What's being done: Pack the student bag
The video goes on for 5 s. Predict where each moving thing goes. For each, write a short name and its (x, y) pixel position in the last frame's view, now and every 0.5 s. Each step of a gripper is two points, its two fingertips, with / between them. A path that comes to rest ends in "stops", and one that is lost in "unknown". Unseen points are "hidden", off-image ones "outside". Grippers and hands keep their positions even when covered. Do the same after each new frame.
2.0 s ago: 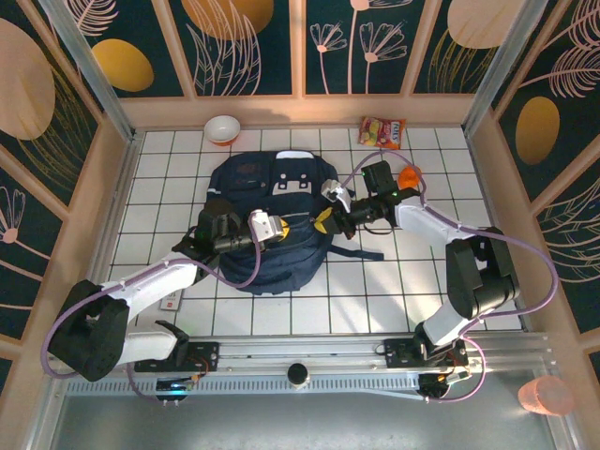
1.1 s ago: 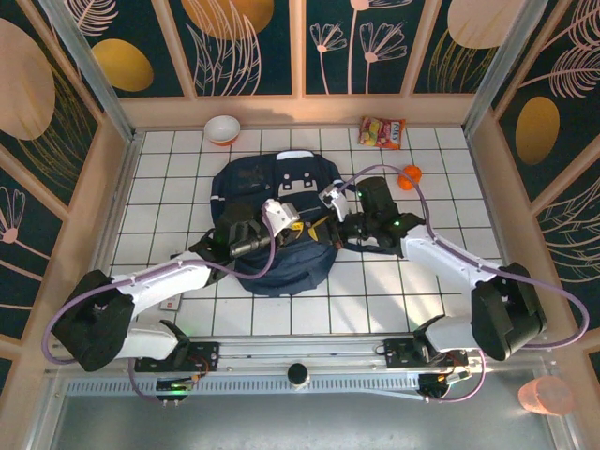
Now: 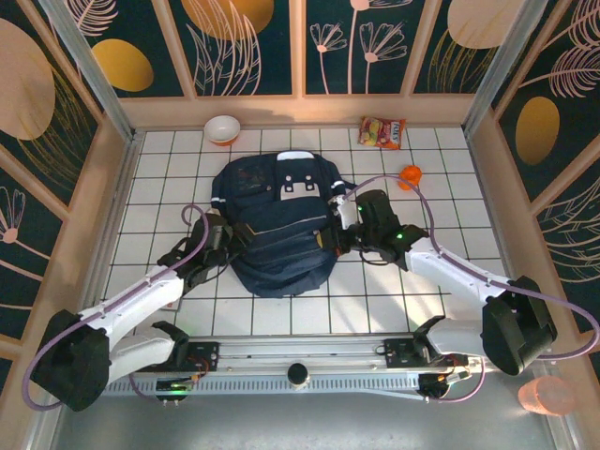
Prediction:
robot's left gripper: (241, 242)/(249, 234) (246, 232)/(246, 232) (254, 226)/(254, 226) (254, 224)/(254, 224) (255, 225)/(256, 225) (257, 225)/(257, 225) (251, 220)/(262, 215) (260, 225)/(273, 232) (264, 228)/(274, 234) (265, 231)/(268, 232) (262, 231)/(267, 233)
robot's right gripper: (321, 236)/(321, 236) (311, 241)/(311, 241) (267, 250)/(267, 250) (265, 248)/(273, 242) (294, 242)/(303, 228) (292, 235)/(298, 223) (295, 220)/(295, 219) (293, 218)/(293, 217) (291, 218)/(292, 217) (293, 216)/(294, 215) (296, 214)/(296, 213)

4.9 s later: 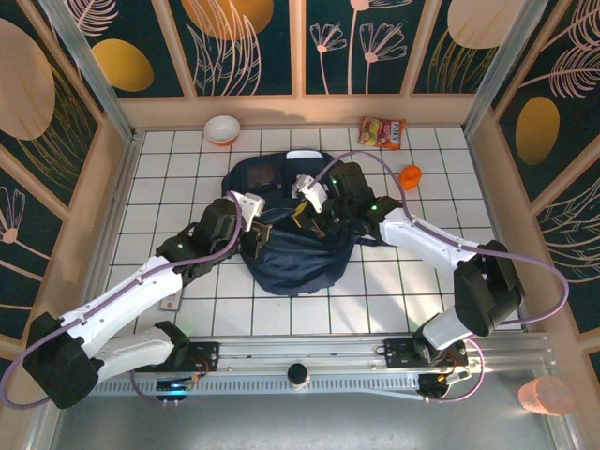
navy blue backpack: (291, 220) (292, 220) (296, 221) (301, 231) (304, 238) (303, 232) stops
small white rectangular box: (172, 296) (172, 296) (172, 296) (172, 296) (172, 296) (172, 296) (172, 296) (172, 295) (178, 286) (185, 273) (185, 273)
robot's left gripper: (263, 230)/(266, 231) (262, 237)/(265, 239) (254, 228)/(254, 228) (246, 224)/(246, 224) (238, 212)/(253, 215) (212, 216)/(237, 207) (186, 255)/(205, 228) (180, 290)/(191, 260) (186, 276)/(201, 250) (187, 216)/(213, 199) (170, 242)/(200, 252)
robot's right gripper: (295, 214)/(296, 213) (295, 212)/(295, 211) (302, 211)/(302, 211) (308, 215)/(308, 214) (309, 207)/(309, 207) (308, 197)/(309, 196) (307, 192)/(307, 192) (304, 194)/(304, 194) (303, 195)/(304, 195) (304, 196)/(304, 196) (307, 202)/(308, 201)

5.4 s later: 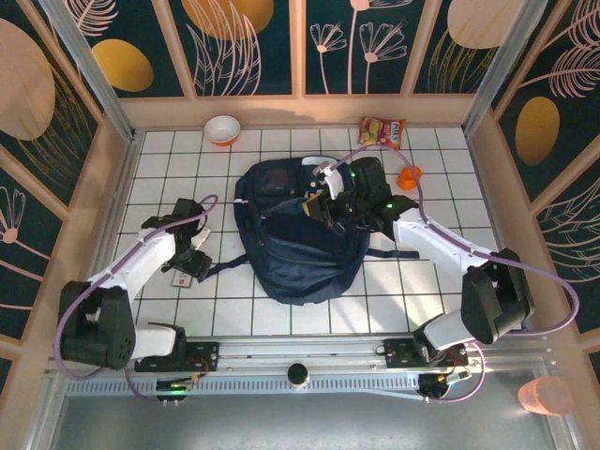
navy blue backpack: (302, 228) (302, 228) (302, 228) (303, 230) (304, 231) (303, 231) (302, 231) (302, 231) (303, 233) (307, 239) (307, 240)
small white rectangular box: (185, 273) (185, 273) (185, 273) (182, 268) (188, 255) (231, 233) (262, 219) hidden hidden hidden hidden
robot's left gripper: (174, 262)/(199, 273) (172, 265)/(196, 274) (179, 268)/(197, 274) (179, 264)/(190, 268) (182, 246)/(193, 250) (224, 222)/(232, 231) (285, 221)/(288, 236) (299, 217)/(300, 245) (278, 214)/(289, 242) (261, 229)/(271, 252) (268, 237)/(275, 260)
robot's right gripper: (306, 203)/(306, 203) (309, 206)/(310, 206) (311, 208)/(312, 208) (315, 209)/(315, 208) (311, 208)/(312, 207) (303, 205)/(304, 204) (301, 203)/(301, 202) (299, 198)/(299, 198) (300, 203)/(301, 202) (315, 221)/(316, 220) (316, 225)/(316, 225)

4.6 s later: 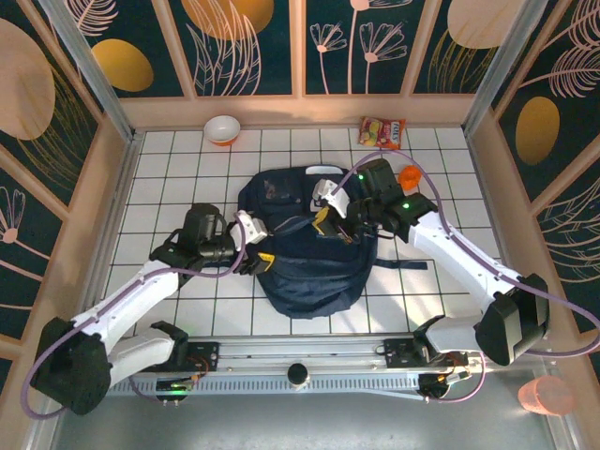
robot's left gripper: (263, 236)/(272, 259) (269, 239)/(275, 258) (270, 241)/(275, 257) (269, 243)/(272, 250) (268, 243)/(271, 250) (271, 243)/(271, 243) (266, 245)/(266, 245) (264, 248)/(264, 248) stops
robot's right gripper: (315, 223)/(315, 222) (316, 225)/(317, 224) (317, 224)/(318, 223) (318, 227)/(319, 226) (320, 229)/(320, 229) (320, 229)/(320, 229) (320, 231)/(332, 224) (315, 268)/(323, 278) (312, 250)/(316, 263) (313, 249)/(314, 259) (315, 250)/(315, 251)

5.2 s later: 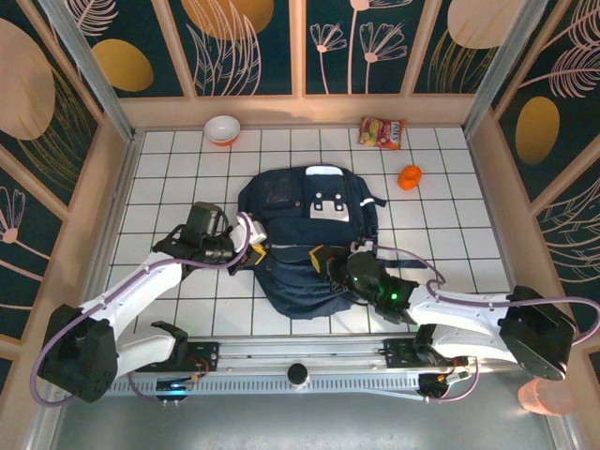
robot's left gripper: (264, 254)/(264, 254) (276, 266)/(276, 266) (288, 256)/(292, 274) (283, 241)/(286, 266) (287, 253)/(288, 262) (287, 258)/(287, 258) stops
robot's right gripper: (315, 249)/(315, 250) (308, 232)/(308, 233) (309, 235)/(309, 236) (317, 237)/(318, 238) (315, 233)/(316, 233) (317, 228)/(318, 229) (325, 224)/(334, 224) (311, 259)/(323, 253) (306, 263)/(316, 258) (306, 261)/(311, 259) (302, 260)/(305, 259)

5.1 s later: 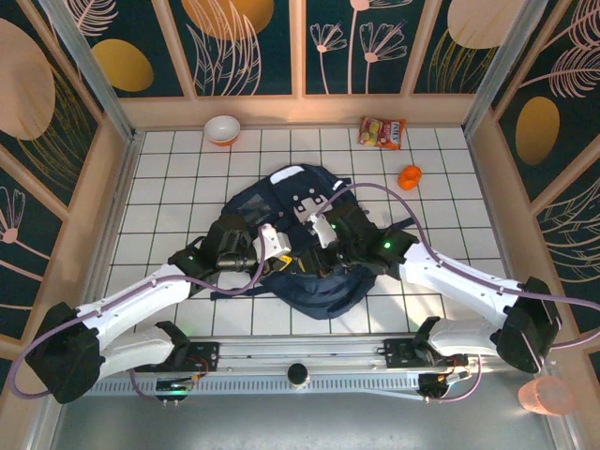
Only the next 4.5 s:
navy blue backpack: (303, 241) (303, 241) (303, 241) (303, 241) (298, 234) (292, 226) stops
robot's left gripper: (289, 259)/(289, 259) (291, 258)/(291, 258) (291, 260)/(291, 260) (291, 260)/(291, 260) (277, 249)/(277, 249) (243, 224)/(249, 232) (242, 214)/(252, 232) (262, 228)/(267, 247) (271, 239)/(272, 241) (269, 235)/(269, 235)
robot's right gripper: (303, 260)/(304, 260) (315, 258)/(315, 258) (319, 264)/(321, 263) (317, 264)/(317, 264) (335, 252)/(335, 251) (297, 252)/(297, 252) (285, 249)/(285, 249) (283, 248)/(283, 248) (284, 248)/(285, 248) (309, 241)/(309, 241)

